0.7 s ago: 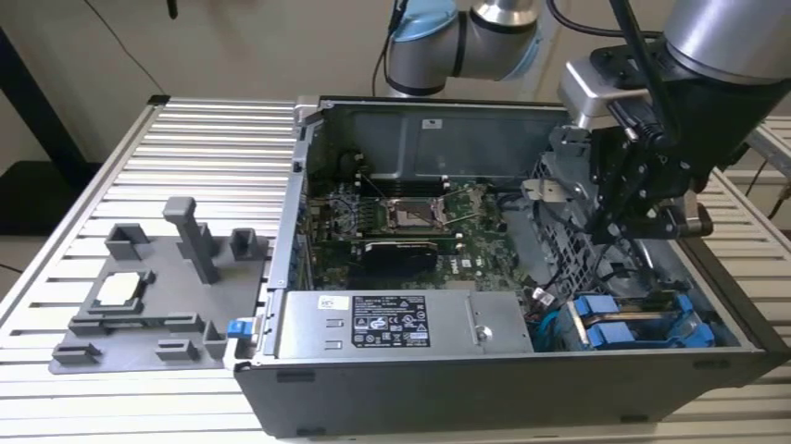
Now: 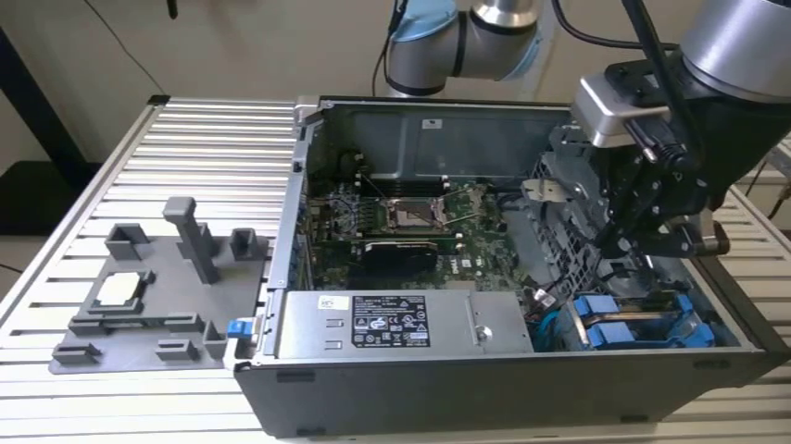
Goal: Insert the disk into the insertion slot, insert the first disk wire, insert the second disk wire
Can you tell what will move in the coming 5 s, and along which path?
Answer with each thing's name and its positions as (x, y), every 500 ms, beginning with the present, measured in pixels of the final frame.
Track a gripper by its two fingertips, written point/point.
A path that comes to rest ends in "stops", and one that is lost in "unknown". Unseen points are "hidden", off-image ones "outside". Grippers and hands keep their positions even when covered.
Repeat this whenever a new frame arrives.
gripper: (609, 248)/(612, 253) (623, 265)/(627, 271) (638, 278)/(642, 284) (651, 282)/(655, 288) (645, 285)/(649, 291) (642, 286)/(645, 292) (640, 289)/(643, 295) (639, 290)/(643, 296) (638, 291)/(642, 297) stops

